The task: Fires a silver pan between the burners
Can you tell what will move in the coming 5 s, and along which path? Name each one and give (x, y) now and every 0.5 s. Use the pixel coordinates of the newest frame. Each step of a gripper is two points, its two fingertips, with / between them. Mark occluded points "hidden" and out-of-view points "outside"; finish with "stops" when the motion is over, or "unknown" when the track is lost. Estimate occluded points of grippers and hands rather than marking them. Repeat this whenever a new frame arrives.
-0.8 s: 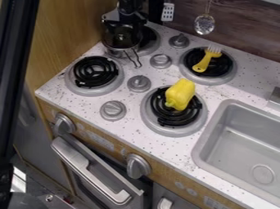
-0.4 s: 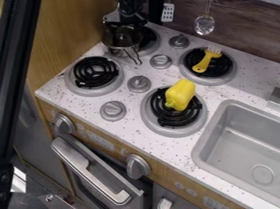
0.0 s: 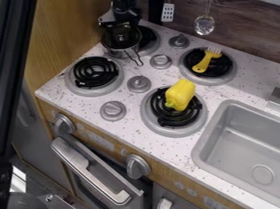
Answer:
silver pan with wire handle: (122, 44) (122, 44) (121, 44) (117, 41) (116, 41) stops
round metal lid: (121, 37) (121, 37) (121, 36) (116, 35) (109, 41) (102, 48) (97, 52) (97, 52) (97, 52) (96, 52) (97, 55)
black robot gripper: (111, 34)/(133, 30) (111, 32)/(128, 29) (113, 28)/(134, 24) (120, 23)/(144, 20) (114, 25)/(139, 22) (109, 26)/(133, 24) (108, 30)/(132, 27) (112, 35)/(136, 31) (113, 39)/(136, 37) (121, 44)/(136, 44) (130, 45)/(138, 45)

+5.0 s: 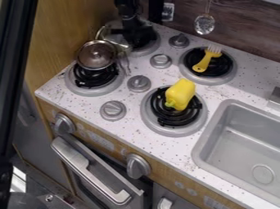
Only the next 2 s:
silver pan with wire handle: (115, 41) (131, 39) (136, 46) (141, 53) (147, 60)
round metal lid: (97, 55) (100, 58) (102, 58) (103, 59) (104, 59)
black robot gripper: (130, 45)/(138, 45) (144, 36)/(154, 38) (147, 39)/(161, 43) (149, 42)/(168, 47) (151, 46)/(175, 51)

